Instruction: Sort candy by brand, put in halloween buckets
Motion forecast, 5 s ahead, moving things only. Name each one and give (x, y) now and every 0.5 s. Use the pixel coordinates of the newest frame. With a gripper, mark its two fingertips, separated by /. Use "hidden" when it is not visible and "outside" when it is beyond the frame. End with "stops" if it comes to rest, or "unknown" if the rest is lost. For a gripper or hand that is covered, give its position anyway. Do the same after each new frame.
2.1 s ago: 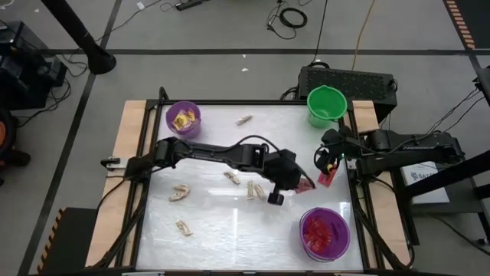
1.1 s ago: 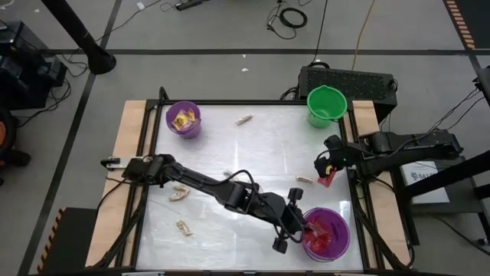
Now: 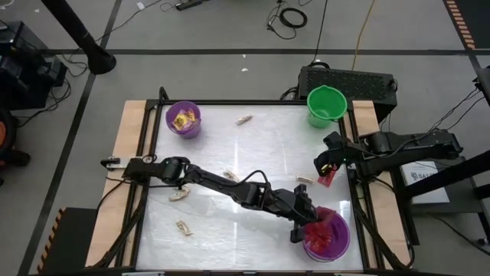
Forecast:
red candy packet: (324, 218) (326, 215) (321, 238) stops
red candy packet: (328, 176) (328, 176) (328, 176) (328, 176) (328, 176) (328, 176) hidden (308, 218) (309, 221) (312, 226) (315, 230)
robot's left gripper: (322, 220)/(322, 221) (321, 216)/(321, 223) (316, 207)/(316, 219) (277, 173)/(279, 185) (274, 171)/(276, 183) (274, 172)/(276, 184) (267, 180)/(269, 191) (242, 166)/(242, 177) (226, 155)/(224, 166) (242, 173)/(243, 184) (252, 183)/(252, 194)
robot's right gripper: (314, 161)/(319, 157) (314, 160)/(319, 156) (319, 160)/(324, 157) (322, 165)/(329, 163) (326, 179)/(330, 173) (328, 178)/(329, 176) (324, 166)/(324, 166) (306, 190)/(306, 190) (325, 260)/(325, 260) (327, 244)/(327, 244) (317, 234)/(319, 231)

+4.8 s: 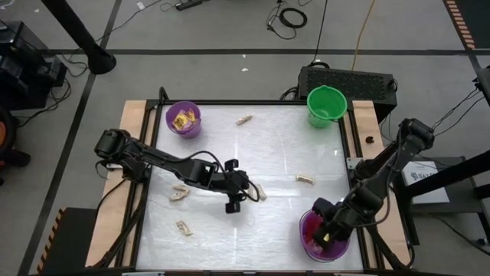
cream wrapped candy: (260, 192) (260, 192) (260, 192) (260, 192) (260, 192) (260, 192) (260, 192) (260, 192) (261, 186) (263, 165) (277, 135)
robot's left gripper: (248, 183)/(248, 194) (256, 182)/(257, 193) (264, 159)/(268, 168) (254, 153)/(258, 162) (242, 158)/(243, 168) (243, 158)/(243, 168) (256, 164)/(256, 174) (264, 183)/(261, 192) (257, 191)/(256, 193) (257, 165)/(257, 166) (273, 126)/(273, 127)
robot's right gripper: (321, 238)/(322, 237) (314, 233)/(316, 226) (308, 203)/(308, 196) (301, 173)/(301, 168) (299, 170)/(301, 167) (302, 175)/(303, 173) (304, 183)/(307, 177) (303, 187)/(306, 181) (302, 188)/(305, 182) (301, 186)/(305, 180) (298, 183)/(303, 179)

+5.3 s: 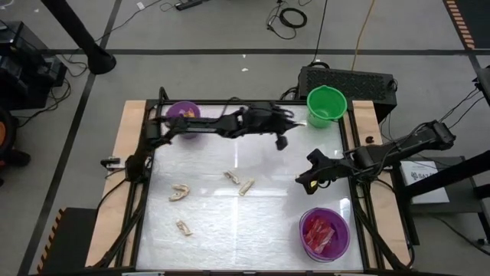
cream wrapped candy: (299, 123) (315, 110) (315, 106) (314, 103) (314, 102) (316, 107) (324, 113) stops
robot's left gripper: (296, 123)/(296, 124) (318, 113)/(318, 113) (315, 106)/(316, 106) (313, 104)/(313, 105) (313, 102)/(314, 103) (314, 106)/(316, 111) (312, 95)/(316, 103) (283, 109)/(285, 118) (244, 138)/(245, 146) (238, 112)/(242, 119) (241, 115)/(245, 122)
robot's right gripper: (296, 181)/(299, 177) (296, 181)/(300, 178) (295, 179)/(299, 177) (294, 176)/(299, 174) (294, 178)/(299, 177) (294, 178)/(298, 177) (294, 179)/(298, 177) (294, 179)/(299, 177) (293, 175)/(298, 172) (292, 173)/(297, 170) (291, 170)/(295, 168)

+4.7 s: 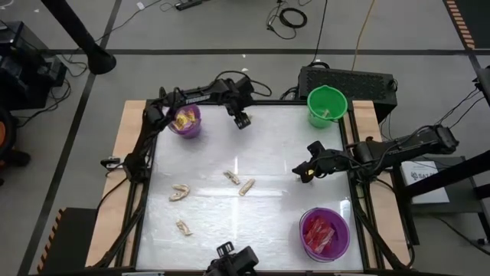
cream wrapped candy: (244, 120) (244, 120) hidden (279, 123) (292, 113) (313, 94) (313, 97) (313, 99) (312, 102) (311, 105) (311, 107)
robot's left gripper: (239, 114)/(243, 121) (241, 119)/(245, 125) (242, 124)/(242, 124) (258, 126)/(258, 126) (301, 113)/(301, 114) (316, 99)/(316, 99) (313, 103)/(314, 103) (313, 101)/(313, 102) (312, 106)/(314, 110) (312, 109)/(314, 113) (310, 112)/(312, 116)

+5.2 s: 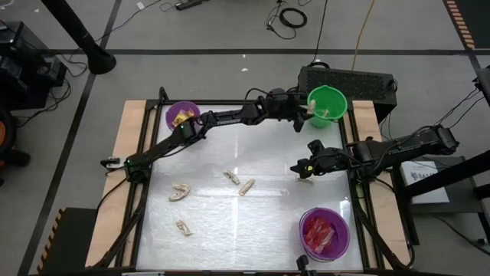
red candy packet: (321, 238) (321, 238) (321, 238) (321, 238) (321, 238) (321, 238) (327, 234) (332, 228) stops
red candy packet: (318, 233) (318, 233) (318, 233) (318, 233) (318, 233) (318, 233) (323, 229) (328, 223) stops
cream wrapped candy: (312, 107) hidden hidden (289, 120) (289, 120) (289, 120) (289, 120) (289, 120) (289, 120) (289, 120) (288, 117)
purple bucket with red candy: (324, 235) (324, 235) (324, 235) (324, 235) (324, 235) (324, 235) (326, 230) (334, 223) stops
robot's left gripper: (311, 112)/(313, 116) (310, 109)/(313, 114) (309, 117)/(311, 122) (274, 113)/(275, 122) (236, 105)/(240, 114) (207, 98)/(213, 107) (199, 117)/(205, 124) (204, 116)/(210, 123) stops
robot's right gripper: (290, 169)/(295, 168) (289, 169)/(293, 168) (288, 170)/(292, 169) (286, 166)/(290, 165) (278, 130)/(282, 126) (276, 120)/(281, 115) (290, 118)/(293, 112) (294, 118)/(297, 112) (286, 124)/(288, 118) (286, 125)/(289, 119) (287, 115)/(287, 115)

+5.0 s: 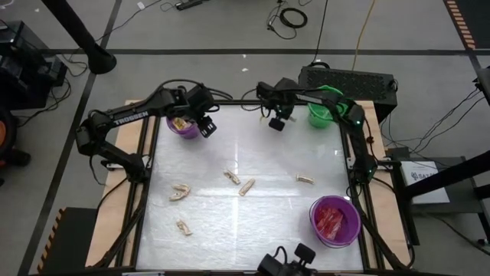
cream wrapped candy: (288, 117) (311, 99) (323, 102) hidden hidden hidden hidden (318, 105) stops
robot's left gripper: (203, 115)/(209, 122) (192, 117)/(197, 125) (184, 135)/(190, 142) (185, 155)/(190, 163) (193, 161)/(198, 169) (204, 161)/(209, 168) (199, 170)/(202, 179) (191, 185)/(193, 194) (177, 187)/(181, 196) (180, 191)/(183, 200) (180, 197)/(181, 200)
robot's right gripper: (287, 115)/(287, 115) (301, 94)/(302, 94) (322, 96)/(322, 96) (323, 101)/(326, 99) (315, 102)/(322, 97) (293, 110)/(298, 105) (254, 146)/(257, 139) (240, 184)/(242, 176) (241, 194)/(242, 186) stops

